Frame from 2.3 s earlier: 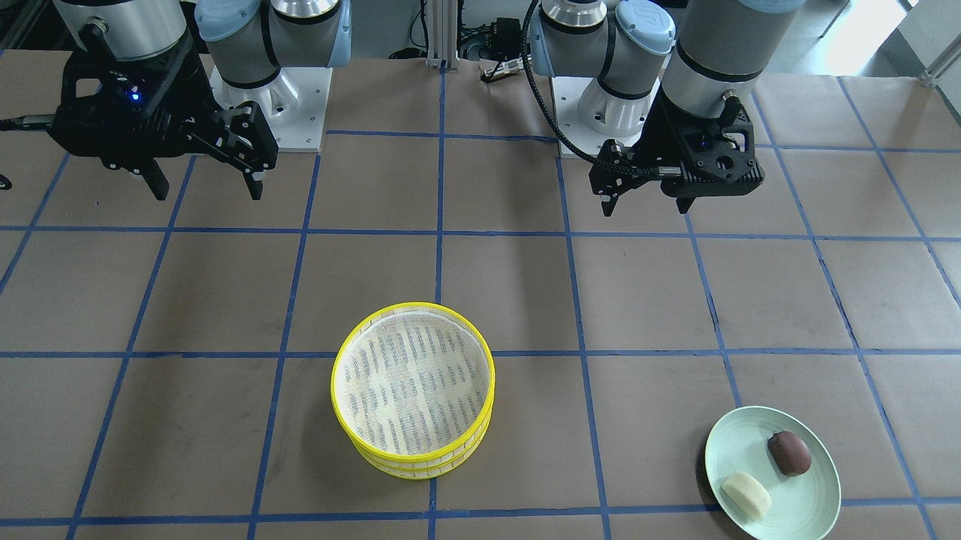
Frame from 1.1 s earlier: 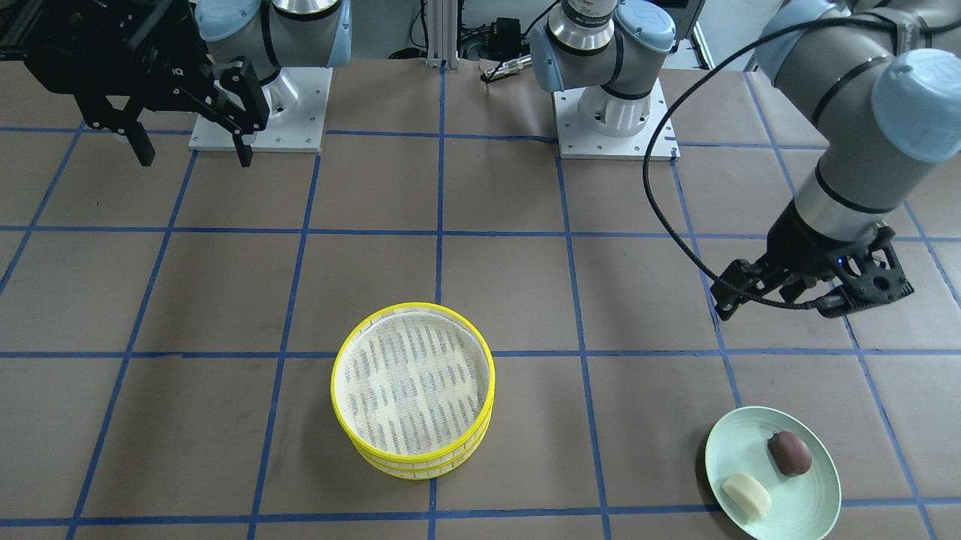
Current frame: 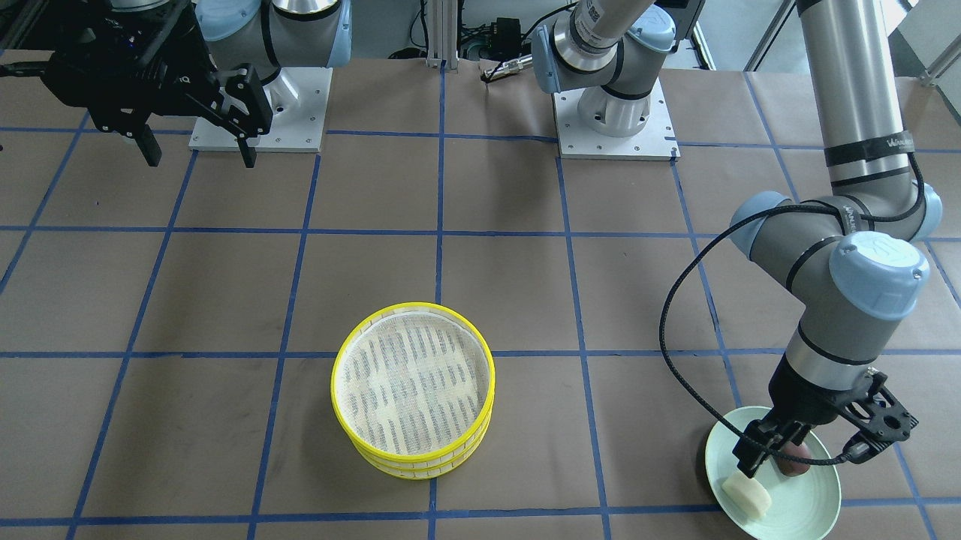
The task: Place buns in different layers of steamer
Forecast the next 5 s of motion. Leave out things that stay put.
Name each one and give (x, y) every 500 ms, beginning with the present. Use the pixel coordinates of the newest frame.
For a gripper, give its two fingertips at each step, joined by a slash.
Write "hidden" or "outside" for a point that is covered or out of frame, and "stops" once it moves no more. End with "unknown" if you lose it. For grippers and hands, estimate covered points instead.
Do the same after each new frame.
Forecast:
white bun: (746, 494) (746, 494) (746, 494) (748, 494) (757, 494) (766, 495) (749, 475) (714, 448) (673, 428) (632, 407) (626, 397)
robot's left gripper: (789, 440)/(746, 470) (785, 466)/(747, 499) (769, 468)/(734, 501) (770, 472)/(736, 505) (764, 480)/(741, 503) (762, 490)/(758, 495) (765, 467)/(761, 472) (708, 446)/(705, 449) (654, 424)/(650, 428) (628, 403)/(624, 406) (621, 388)/(617, 392)

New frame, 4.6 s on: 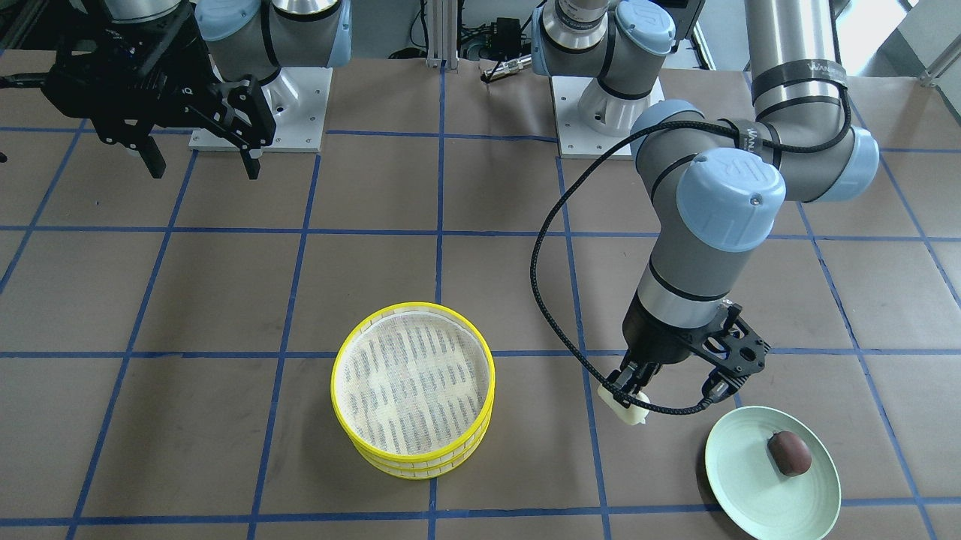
white bun: (625, 403) (626, 395) (628, 387) (629, 380) (626, 376) (623, 372) (621, 369) (621, 368) (616, 367) (575, 365) (534, 362)
yellow steamer layer: (413, 386) (413, 386) (413, 386) (413, 386) (413, 386) (413, 386) (413, 385) (414, 383) (407, 379) (328, 364) (250, 348)
robot's left gripper: (626, 398)/(622, 402) (623, 387)/(619, 391) (623, 379)/(619, 383) (620, 370)/(616, 374) (617, 364)/(613, 368) (616, 362)/(612, 365) (616, 362)/(612, 365) (616, 363)/(612, 367) (613, 362)/(609, 365) (598, 353)/(594, 357) (540, 348)/(535, 352)
robot's right gripper: (252, 177)/(166, 176) (252, 179)/(165, 178) (263, 209)/(180, 208) (322, 306)/(248, 302) (366, 360)/(301, 354) (377, 371)/(315, 366) (374, 373)/(318, 368) (357, 374)/(333, 373) (342, 373)/(337, 372) (319, 358)/(313, 357) (181, 343)/(175, 343)

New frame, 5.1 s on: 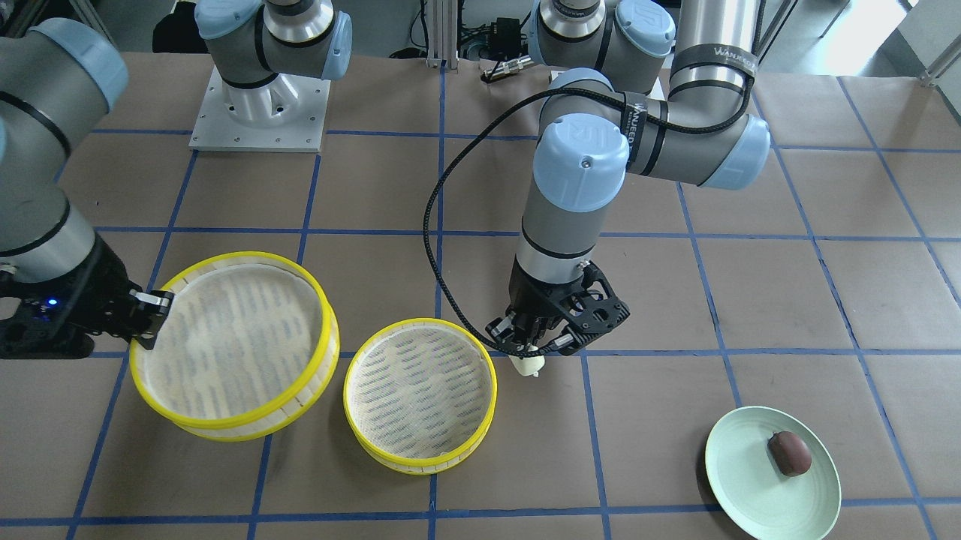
white bun: (526, 361) (488, 369) (451, 377) (428, 377) (425, 372) (425, 372) (425, 372) hidden hidden hidden hidden
yellow steamer layer: (234, 345) (213, 345) (192, 345) (180, 345) (187, 347) (204, 351) (235, 355) (360, 364) (411, 371) (415, 377) (417, 380)
robot's left gripper: (525, 351)/(520, 354) (451, 376)/(446, 378) (423, 385)/(411, 389) (444, 369)/(397, 385) (440, 362)/(388, 382) (457, 344)/(401, 363) (585, 339)/(529, 361) (734, 358)/(681, 377) (796, 407)/(742, 418) (812, 426)/(766, 432) (813, 427)/(767, 432)
robot's right gripper: (154, 342)/(147, 342) (98, 340)/(92, 340) (99, 341)/(92, 341) (99, 341)/(93, 341) (99, 341)/(93, 341) (100, 341)/(94, 340) (154, 341)/(148, 340) (292, 341)/(287, 340) (349, 350)/(344, 348) (346, 355)/(341, 354) (348, 359)/(343, 358)

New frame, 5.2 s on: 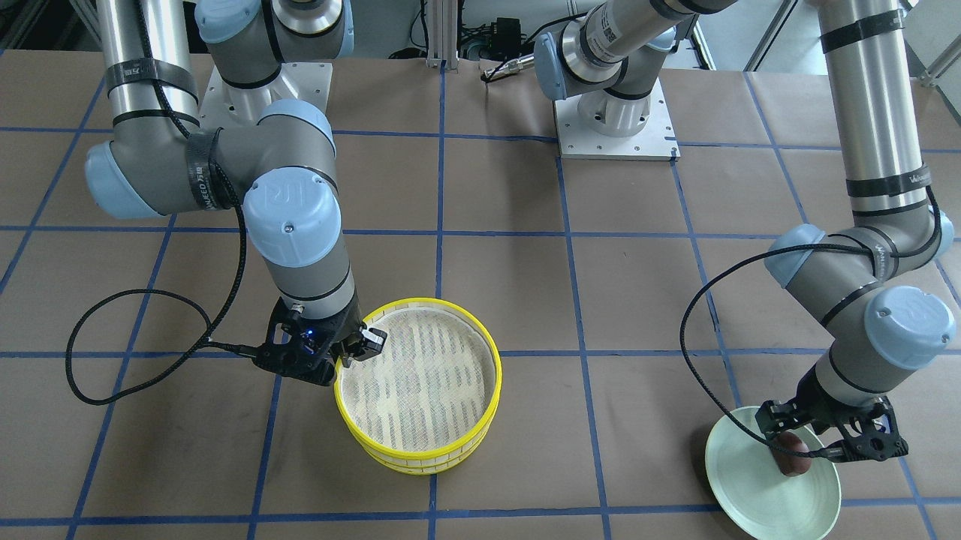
brown bun: (790, 451) (790, 451) (790, 451) (790, 451) (788, 449) (786, 447) (768, 444) (656, 434) (543, 425) (466, 407) (396, 388)
robot's left gripper: (813, 429)/(767, 434) (813, 441)/(769, 445) (806, 445)/(759, 448) (801, 444)/(757, 447) (788, 448)/(776, 449) (806, 440)/(793, 441) (770, 434)/(760, 435) (701, 433)/(691, 435) (558, 419)/(548, 420) (422, 375)/(413, 375) (417, 367)/(379, 367)
robot's right gripper: (348, 360)/(343, 358) (346, 362)/(341, 360) (346, 362)/(341, 361) (347, 360)/(342, 359) (347, 359)/(342, 358) (347, 359)/(342, 358) (359, 362)/(330, 354) (361, 362)/(305, 348) (266, 291)/(193, 284) (219, 199)/(138, 195) (221, 198)/(140, 195)

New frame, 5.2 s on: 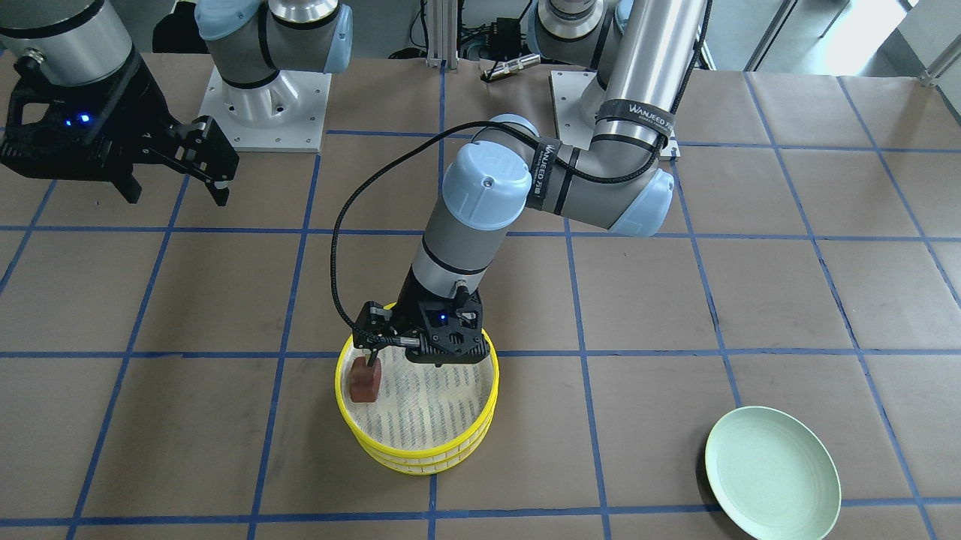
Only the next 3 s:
robot's left gripper: (430, 362)/(373, 362) (486, 338)/(422, 343) (616, 297)/(552, 304) (698, 234)/(634, 246) (723, 203)/(656, 216) (713, 189)/(646, 197) (709, 183)/(642, 191)
robot's right gripper: (222, 199)/(141, 197) (224, 203)/(144, 200) (273, 232)/(195, 227) (331, 281)/(262, 269) (357, 306)/(294, 290) (372, 324)/(313, 308) (365, 326)/(302, 314)

